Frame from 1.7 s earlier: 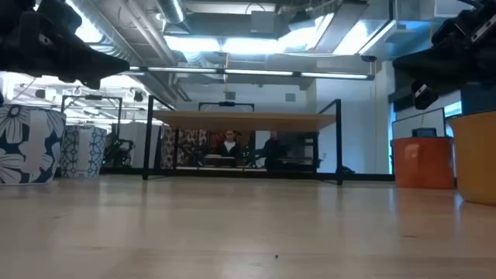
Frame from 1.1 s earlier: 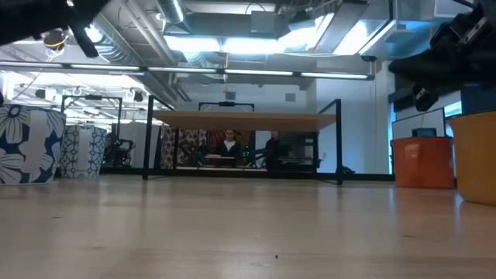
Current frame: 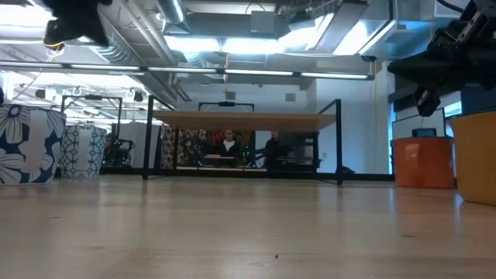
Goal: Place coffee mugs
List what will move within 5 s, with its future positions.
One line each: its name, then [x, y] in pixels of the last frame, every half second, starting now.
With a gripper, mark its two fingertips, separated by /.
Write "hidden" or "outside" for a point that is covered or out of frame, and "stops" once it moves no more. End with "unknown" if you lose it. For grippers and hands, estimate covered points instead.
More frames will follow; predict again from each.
navy and white floral mug: [29, 145] [29, 145] [29, 145] [29, 145] [61, 113] [116, 59] [157, 47] [183, 66] [189, 88] [184, 93] [186, 94]
robot's left gripper: [107, 47]/[107, 47] [70, 81]/[76, 76] [50, 104]/[44, 101] [43, 127]/[34, 126] [41, 133]/[40, 132] [114, 74]/[114, 74] [161, 31]/[161, 30] [181, 67]/[181, 67] [191, 83]/[191, 83] [187, 87]/[187, 87] [186, 89]/[186, 89]

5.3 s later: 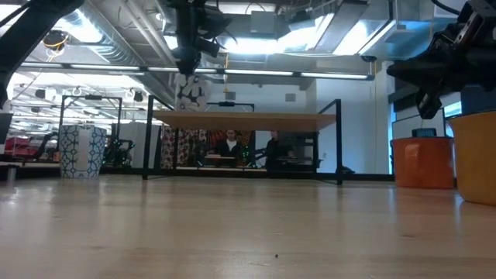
robot's left gripper: [191, 89]/[190, 89] [198, 83]/[198, 83] [220, 76]/[222, 76] [206, 84]/[208, 85] [200, 81]/[202, 82] [193, 17]/[197, 13] [123, 1]/outside outside outside outside outside
robot's right gripper: [389, 73]/[388, 73] [389, 73]/[389, 73] [389, 73]/[389, 73] [390, 72]/[389, 73] [390, 72]/[389, 72] [390, 72]/[389, 72] [385, 74]/[385, 75] [381, 82]/[381, 83] [378, 97]/[378, 97] stops

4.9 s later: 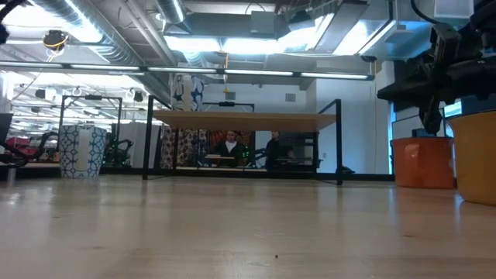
yellow patterned mug: hidden [88, 27] [197, 33] [236, 35] [237, 35] [235, 36] [233, 37] [232, 43] [227, 60] [221, 81] [220, 93]
robot's left gripper: outside [100, 32]/[98, 30] [197, 41]/[197, 41] [227, 45]/[228, 44] [227, 45]/[228, 44] [225, 45]/[226, 44] [224, 45]/[226, 43] [176, 5]/[178, 2] outside outside outside
robot's right gripper: [378, 97]/[378, 97] [378, 94]/[378, 95] [380, 88]/[380, 89] [353, 43]/[353, 43] [275, 8]/[279, 15] [252, 22]/[258, 28] [252, 22]/[253, 23] [256, 27]/[258, 28] [228, 38]/[231, 39] [223, 70]/[226, 71] [222, 85]/[225, 86]

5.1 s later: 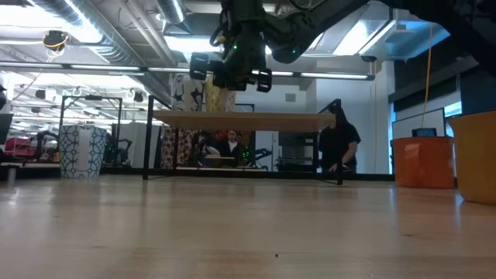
white mug with blue geometric pattern: [82, 152] [82, 152] [82, 152] [82, 152] [82, 152] [82, 152] [82, 152] [83, 152] [86, 141] [92, 86] [106, 37]
robot's left gripper: outside outside outside outside [119, 34]/[121, 30] [106, 95]/[112, 93] [99, 127]/[107, 127] [94, 142]/[100, 142] [97, 138]/[97, 137] [100, 68]/[101, 67] [102, 16]/[102, 14]
robot's right gripper: [222, 86]/[225, 86] [213, 87]/[219, 89] [208, 86]/[217, 88] [205, 55]/[225, 60] [211, 21]/[225, 32] [262, 50]/[270, 56] [277, 67]/[284, 71] [271, 63]/[279, 67] [261, 51]/[270, 58] [239, 14]/[249, 27] outside/[218, 15]

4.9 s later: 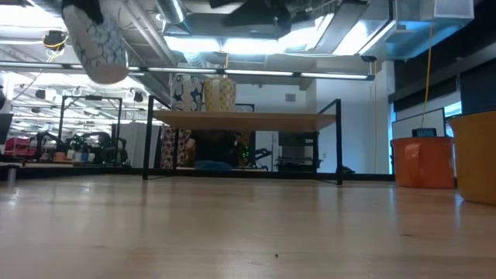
white mug with blue geometric pattern: [96, 43] [144, 16] [204, 38] [204, 41] [205, 44] [208, 42] [226, 45] [243, 63] [254, 87] [256, 92] [255, 93]
robot's left gripper: [100, 25]/[100, 24] outside [210, 14]/[210, 12] [214, 14]/[214, 12] [211, 16]/[211, 14] outside outside outside outside outside outside
robot's right gripper: [212, 4]/[222, 21] outside outside [187, 15]/[197, 30] [183, 22]/[183, 24] [179, 8]/[179, 8] [204, 6]/[204, 6] [235, 45]/[235, 45] [247, 69]/[247, 69] [246, 82]/[246, 82] [246, 86]/[246, 86]

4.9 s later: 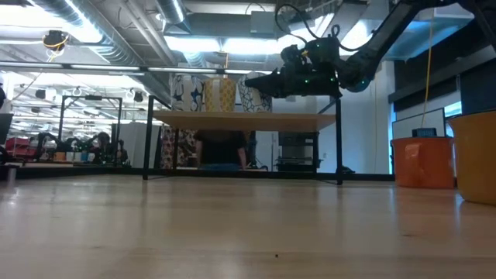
robot's right gripper: [246, 85]/[246, 86] [242, 88]/[242, 89] [240, 95]/[241, 97] [241, 95]/[244, 99] [247, 98]/[251, 102] [242, 96]/[246, 101] [243, 96]/[248, 97] [256, 97]/[261, 98] [271, 103]/[277, 102] [265, 104]/[272, 104] [267, 90]/[274, 93]

